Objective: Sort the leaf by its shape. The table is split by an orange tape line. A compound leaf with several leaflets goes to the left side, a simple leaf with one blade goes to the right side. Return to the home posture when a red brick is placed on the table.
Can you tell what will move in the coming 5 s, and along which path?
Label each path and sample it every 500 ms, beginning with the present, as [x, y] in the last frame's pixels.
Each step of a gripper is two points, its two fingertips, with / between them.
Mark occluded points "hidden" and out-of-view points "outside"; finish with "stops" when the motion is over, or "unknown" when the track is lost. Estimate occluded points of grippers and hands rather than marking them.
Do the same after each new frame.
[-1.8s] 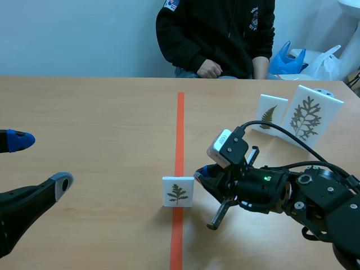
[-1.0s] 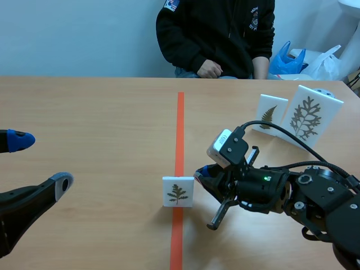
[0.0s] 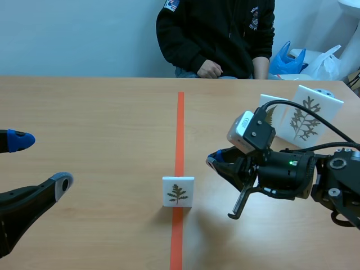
robot's right gripper: [210, 163]/[210, 162] [245, 140]/[245, 139] [309, 113]/[309, 112] outside outside [328, 134]/[344, 124] [312, 143]/[357, 103] [266, 181]/[297, 139] [216, 199]/[243, 161] [164, 216]/[190, 177] [158, 215]/[174, 191]

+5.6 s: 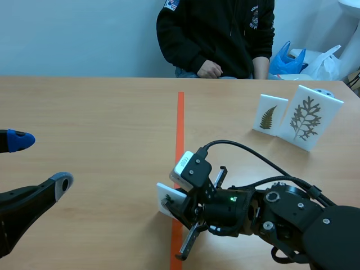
small white card with lobed oak leaf: [172, 202] [187, 152] [269, 111] [321, 104] [328, 131] [334, 155] [335, 164] [332, 166] stops
robot's right gripper: [166, 203]/[167, 201] [179, 154]/[181, 151] [253, 110]/[255, 109] [321, 95]/[323, 95] [321, 130]/[324, 130] [328, 150]/[331, 150] [329, 159]/[334, 159] [309, 150]/[352, 155] [315, 125]/outside [289, 123]/[347, 99] [204, 161]/[255, 130]

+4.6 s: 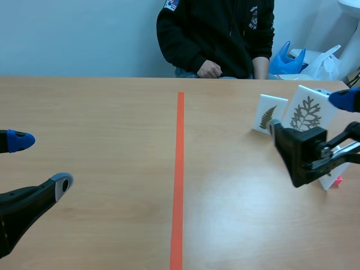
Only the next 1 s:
robot's right gripper: [275, 126]/[332, 101] [196, 170]/[246, 137] [193, 176]/[243, 143]

